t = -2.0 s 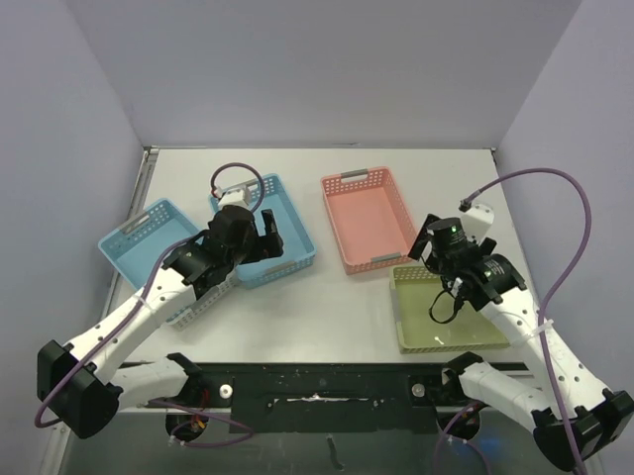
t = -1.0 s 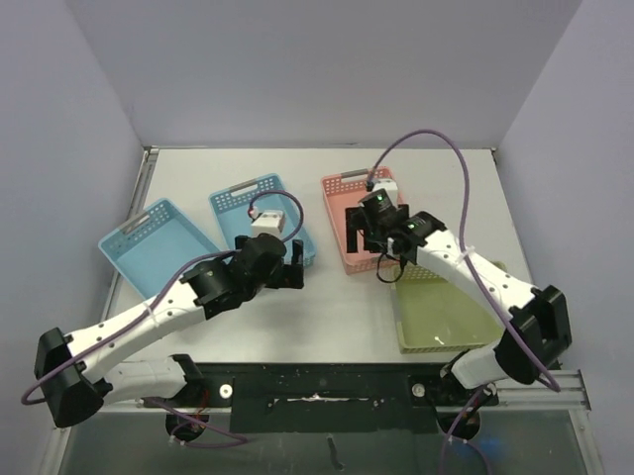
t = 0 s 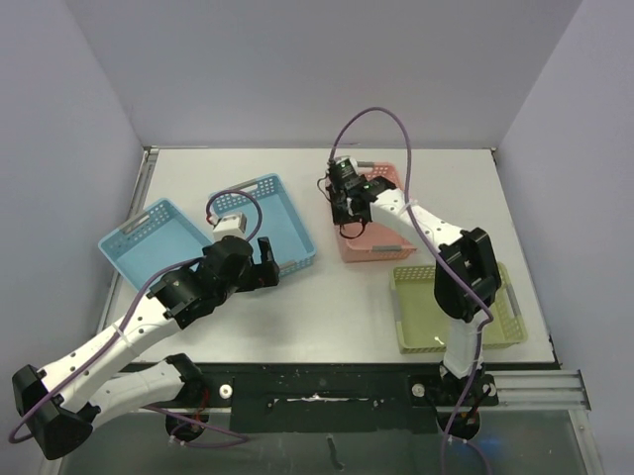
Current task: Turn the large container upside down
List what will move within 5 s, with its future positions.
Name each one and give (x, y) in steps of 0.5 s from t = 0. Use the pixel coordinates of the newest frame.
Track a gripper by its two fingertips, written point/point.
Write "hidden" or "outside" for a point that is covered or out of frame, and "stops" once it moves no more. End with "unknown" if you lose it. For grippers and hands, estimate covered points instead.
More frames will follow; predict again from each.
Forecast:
pink perforated basket: (372, 211) (350, 186) (341, 183) (376, 200) (418, 214) (420, 215) (455, 208) (459, 201) stops
robot's left gripper: (244, 272)/(278, 268) (246, 269)/(279, 265) (247, 269)/(280, 264) (248, 269)/(280, 264) (252, 270)/(284, 266) (254, 269)/(286, 265) (252, 268)/(284, 263) (256, 268)/(288, 264) (262, 265)/(293, 262) (262, 270)/(293, 267) (258, 265)/(289, 263)
robot's right gripper: (339, 219)/(340, 219) (329, 178)/(330, 179) (344, 177)/(344, 178) (400, 192)/(400, 194) (461, 194)/(474, 217) (354, 207)/(382, 210) (390, 212)/(420, 217) (374, 236)/(409, 243) (431, 251)/(452, 280) (437, 259)/(443, 269) (429, 267)/(429, 267)

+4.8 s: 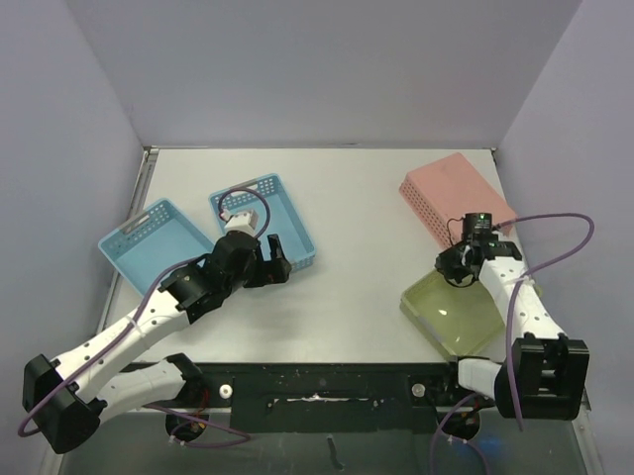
green perforated basket: (471, 301) (412, 298) (327, 254) (338, 253) (365, 259) (374, 271) (374, 274) (378, 268) (381, 249) (382, 235) (394, 233)
robot's left gripper: (259, 269)/(290, 266) (252, 257)/(285, 254) (216, 235)/(250, 227) (216, 230)/(250, 223) (223, 235)/(256, 230) (233, 238)/(265, 233) (251, 248)/(281, 243) (249, 247)/(279, 242) (247, 247)/(277, 242) (246, 248)/(275, 242) (242, 250)/(272, 244)
robot's right gripper: (437, 267)/(437, 267) (386, 271)/(387, 271) (315, 233)/(315, 233) (346, 237)/(346, 237) (403, 248)/(406, 251) (427, 251)/(444, 267) (352, 299)/(385, 297) (325, 337)/(359, 328) (379, 269)/(412, 274) (322, 264)/(355, 260) (325, 256)/(356, 255)

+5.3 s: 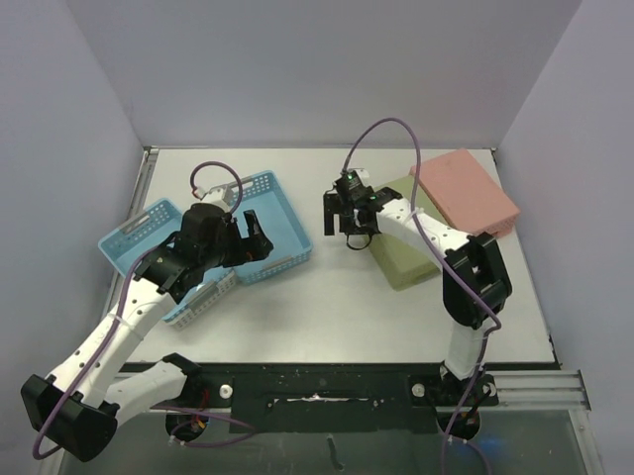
pink perforated basket: (465, 199) (475, 196) (487, 193) (494, 191) stops
green perforated basket: (410, 232) (415, 222) (422, 210) (424, 201) (419, 196) stops
blue perforated basket: (259, 227) (259, 227) (259, 227) (259, 227) (259, 227) (259, 227) (262, 225) (290, 211) (360, 229) (347, 239) (335, 236)
robot's left gripper: (241, 251)/(272, 245) (239, 254)/(270, 248) (237, 254)/(268, 249) (243, 258)/(274, 253) (250, 251)/(280, 245) (266, 236)/(297, 231) (292, 228)/(310, 226) (321, 222)/(321, 222) (353, 230)/(354, 230) (334, 242)/(334, 242) (278, 237)/(284, 228)
robot's right gripper: (331, 232)/(362, 231) (344, 228)/(373, 227) (345, 195)/(375, 195) (366, 245)/(399, 248) (374, 218)/(405, 223) (372, 251)/(405, 255) (387, 252)/(420, 261) (412, 236)/(447, 248) (432, 217)/(470, 231) (432, 222)/(470, 236) (429, 230)/(466, 244)

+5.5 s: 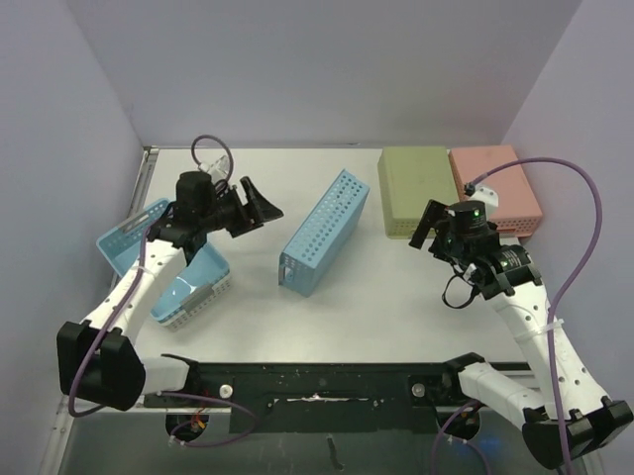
blue perforated basket: (324, 233) (324, 233) (319, 230) (323, 229) (371, 244) (345, 244) (316, 236) (301, 239) (280, 243) (281, 242) (283, 239)
robot's left gripper: (266, 222)/(283, 213) (300, 222)/(316, 225) (306, 224)/(306, 224) (325, 225)/(325, 225) (350, 232)/(350, 232) (319, 234)/(319, 234) (278, 239)/(284, 230) (250, 241)/(268, 231) (244, 240)/(268, 238) (245, 273)/(270, 272) (281, 274)/(303, 274)
robot's right gripper: (416, 235)/(451, 248) (413, 236)/(447, 250) (413, 236)/(447, 250) (413, 236)/(447, 251) (412, 238)/(447, 252) (413, 239)/(447, 253) (412, 239)/(446, 253) (410, 240)/(444, 254) (406, 239)/(439, 253) (402, 239)/(435, 253) (400, 238)/(432, 252)

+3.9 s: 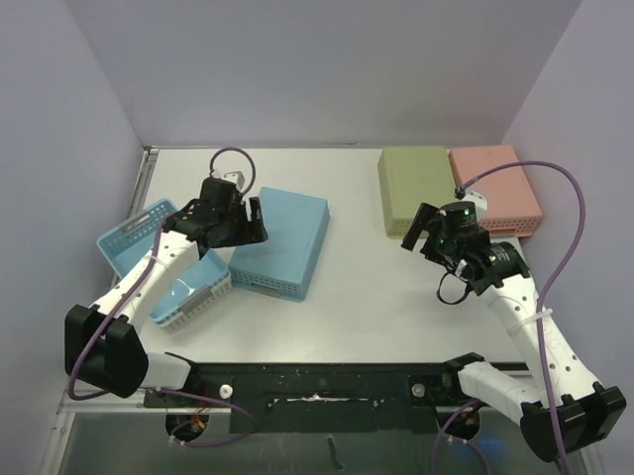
blue perforated basket: (280, 243) (281, 242) (283, 240) (289, 231) (289, 231) (289, 231) (295, 230) (309, 228) (323, 225) (331, 221) (331, 221)
robot's left gripper: (243, 239)/(267, 236) (245, 270)/(270, 269) (277, 277)/(300, 277) (280, 220)/(303, 219) (248, 237)/(269, 231) (298, 232)/(317, 231) (282, 220)/(302, 217) (241, 221)/(261, 215) (296, 237)/(314, 233) (305, 217)/(324, 214) (286, 223)/(305, 215)

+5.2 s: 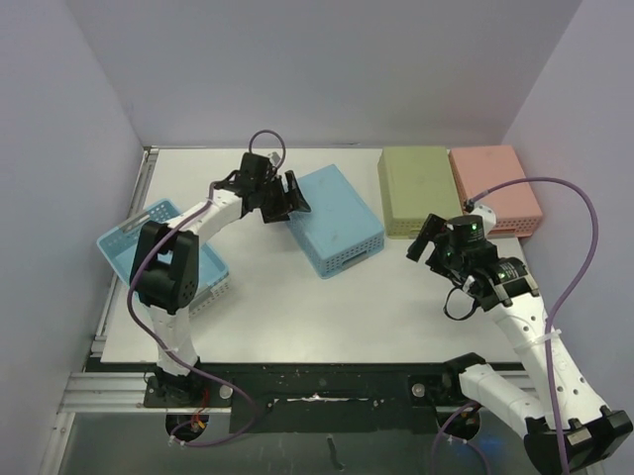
blue perforated basket: (331, 221) (340, 217) (349, 213) (354, 211) (354, 209) (354, 197) (354, 186) stops
robot's left gripper: (291, 216)/(309, 209) (312, 193)/(327, 187) (315, 184)/(331, 178) (316, 232)/(336, 232) (329, 276)/(349, 277) (330, 234)/(349, 234) (330, 235)/(348, 235) (289, 228)/(309, 227) (208, 235)/(229, 224) (203, 239)/(225, 228) (202, 242)/(224, 230)
robot's right gripper: (411, 249)/(444, 265) (420, 257)/(452, 274) (421, 261)/(454, 279) (413, 256)/(446, 272) (409, 253)/(441, 268) (416, 258)/(448, 275) (416, 258)/(448, 275) (407, 248)/(439, 263) (398, 224)/(426, 237) (396, 210)/(422, 223) (395, 208)/(422, 220)

